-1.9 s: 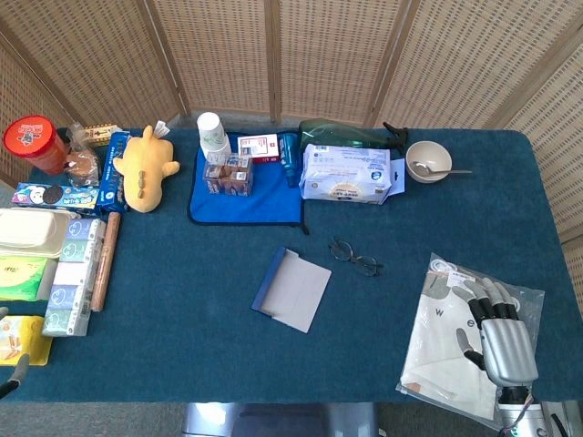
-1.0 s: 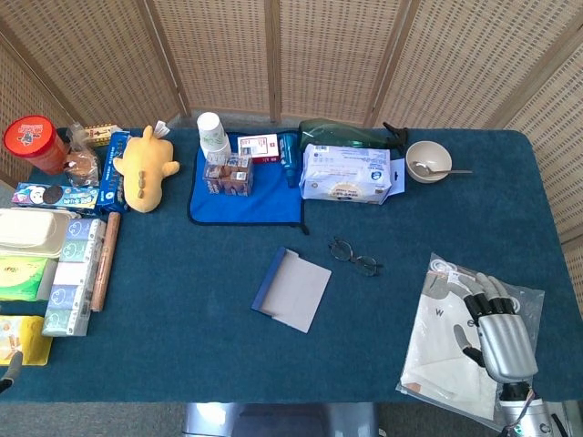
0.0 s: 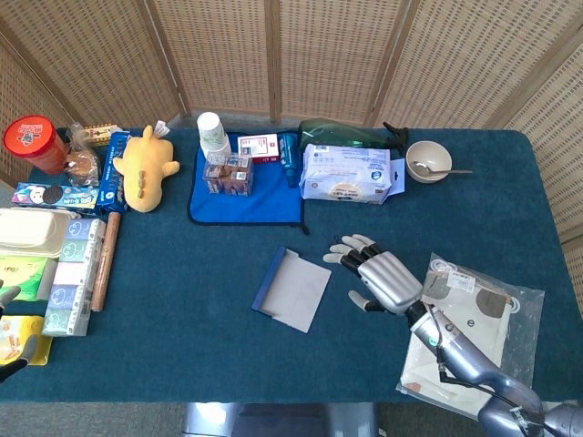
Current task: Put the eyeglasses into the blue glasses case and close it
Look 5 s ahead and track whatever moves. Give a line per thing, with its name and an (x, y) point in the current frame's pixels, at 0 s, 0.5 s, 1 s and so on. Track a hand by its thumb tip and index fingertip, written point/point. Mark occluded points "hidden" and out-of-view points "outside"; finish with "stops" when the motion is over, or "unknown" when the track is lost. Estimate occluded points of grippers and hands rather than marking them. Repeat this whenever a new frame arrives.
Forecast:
blue glasses case with grey lining: (292, 290) (292, 290) (292, 290) (294, 291) (301, 299) (314, 310) stops
right robot hand: (351, 293)/(324, 259) (297, 294)/(273, 264) (266, 292)/(247, 268) (265, 288)/(255, 272) (282, 290)/(276, 276) (302, 293)/(296, 281) (296, 276)/(287, 256) (332, 254)/(320, 227) (337, 260)/(319, 222) (342, 265)/(322, 227) (351, 264)/(330, 226)
left robot hand: (35, 337)/(18, 290) (39, 331)/(25, 285) (39, 329)/(25, 283) (37, 329)/(22, 283) (38, 329)/(23, 284) (41, 326)/(26, 281) (43, 323)/(28, 279) (44, 323)/(30, 278) (38, 326)/(23, 280) stops

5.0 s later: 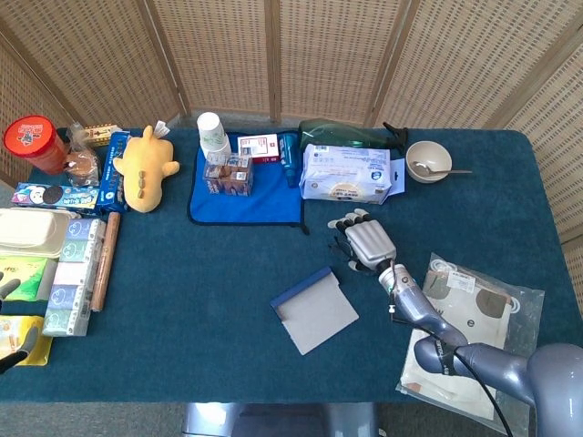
black round-framed eyeglasses: (355, 256) (360, 253) (363, 251) (363, 251) (361, 249) (361, 248) (363, 253) (357, 279) (351, 308) (334, 320) (325, 325)
right robot hand: (351, 264)/(330, 226) (362, 258)/(343, 220) (363, 256)/(349, 229) (360, 256)/(350, 238) (357, 251)/(353, 246) (357, 250)/(355, 247) (360, 255)/(357, 251) (358, 282)/(354, 277) (355, 310)/(349, 305) (338, 322)/(331, 316) (329, 326)/(321, 320)
left robot hand: (35, 328)/(19, 282) (34, 329)/(18, 284) (32, 331)/(16, 285) (28, 332)/(11, 288) (18, 337)/(0, 292) (17, 338)/(0, 293) (24, 333)/(6, 289) (27, 332)/(9, 286) (33, 329)/(16, 283) (31, 331)/(13, 286) (27, 333)/(10, 288)

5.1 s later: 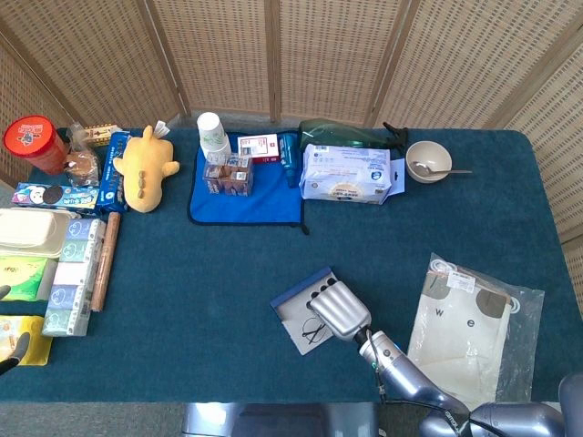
black round-framed eyeglasses: (326, 324) (331, 320) (322, 317) (322, 317) (322, 317) (322, 317) (322, 317) (322, 317) (321, 319) (321, 319) (316, 314)
right robot hand: (330, 325)/(322, 319) (334, 320)/(323, 310) (330, 318)/(309, 295) (325, 315)/(294, 287) (321, 313)/(286, 281) (323, 314)/(287, 279) (325, 313)/(289, 276) (322, 302)/(298, 278) (320, 305)/(292, 279) (324, 315)/(292, 283) (315, 308)/(278, 274)
left robot hand: (26, 333)/(9, 289) (26, 334)/(9, 290) (30, 333)/(13, 289) (28, 335)/(11, 290) (22, 336)/(4, 291) (15, 337)/(0, 294) (15, 338)/(0, 294) (15, 338)/(0, 294) (13, 341)/(0, 296) stops

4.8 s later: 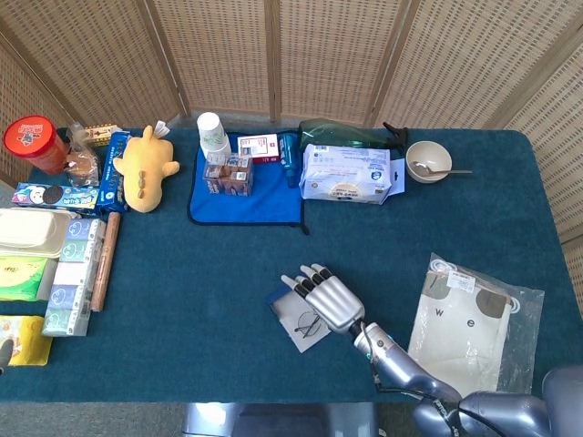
blue glasses case with grey lining: (311, 309) (307, 305) (307, 305) (307, 305) (307, 305) (307, 305) (307, 305) (311, 306) (324, 309) stops
black round-framed eyeglasses: (319, 317) (312, 310) (305, 301) (300, 294) (299, 293) (299, 292) (299, 292) (302, 293) (319, 294) (319, 294) (324, 298)
right robot hand: (318, 311)/(282, 278) (310, 304)/(272, 269) (302, 295)/(266, 261) (296, 289)/(256, 255) (305, 287)/(272, 250) (314, 297)/(277, 269) (304, 304)/(268, 279) (304, 300)/(281, 283) (327, 297)/(311, 277) (327, 292)/(311, 270) (336, 299)/(321, 277)
left robot hand: (10, 341)/(0, 297) (10, 340)/(0, 296) (5, 341)/(0, 298) (7, 341)/(0, 298) (10, 340)/(0, 296) (14, 339)/(0, 295) (12, 340)/(0, 296) (8, 341)/(0, 297) (16, 337)/(0, 293) (23, 336)/(5, 291) (22, 338)/(3, 293)

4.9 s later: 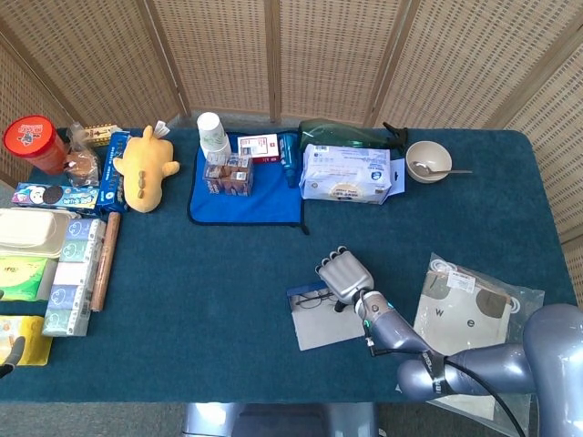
blue glasses case with grey lining: (326, 311) (331, 320) (328, 332) (329, 340) (329, 342) (329, 344) (336, 350) (340, 354) (341, 360) (340, 367) (341, 375)
black round-framed eyeglasses: (322, 297) (332, 305) (329, 316) (329, 324) (329, 326) (329, 328) (334, 334) (338, 337) (340, 343) (340, 350) (340, 357)
right robot hand: (334, 298)/(319, 276) (351, 308)/(334, 285) (341, 318)/(322, 295) (343, 327)/(323, 303) (325, 328)/(303, 305) (311, 325)/(289, 302) (321, 338)/(298, 314) (339, 337)/(319, 312) (351, 345)/(331, 319) (354, 354)/(334, 328) (350, 361)/(328, 335)
left robot hand: (21, 338)/(2, 293) (27, 338)/(10, 292) (26, 340)/(8, 295) (28, 340)/(10, 295) (25, 342)/(8, 297) (21, 343)/(3, 298) (23, 343)/(4, 298) (27, 341)/(10, 296) stops

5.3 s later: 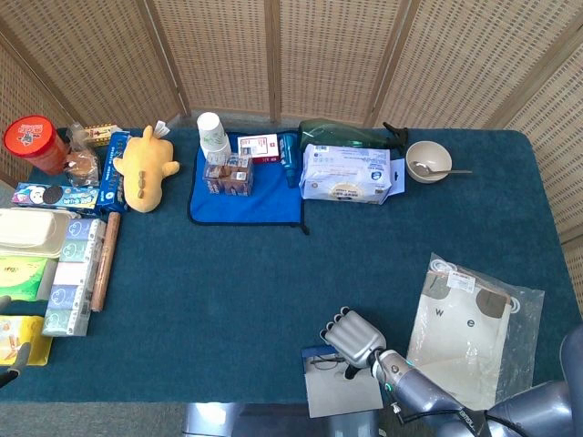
right robot hand: (346, 365)/(323, 339) (348, 364)/(326, 336) (353, 352)/(334, 323) (369, 359)/(357, 306) (389, 376)/(375, 320) (403, 396)/(383, 339) (408, 405)/(379, 353) (406, 413)/(374, 363) (403, 417)/(376, 368) (396, 416)/(373, 366) (385, 413)/(370, 358)
left robot hand: (26, 344)/(9, 299) (29, 343)/(12, 298) (31, 341)/(13, 297) (33, 334)/(15, 289) (23, 336)/(4, 289) (3, 335)/(0, 291) (3, 341)/(0, 297) (0, 347)/(0, 302) outside outside outside

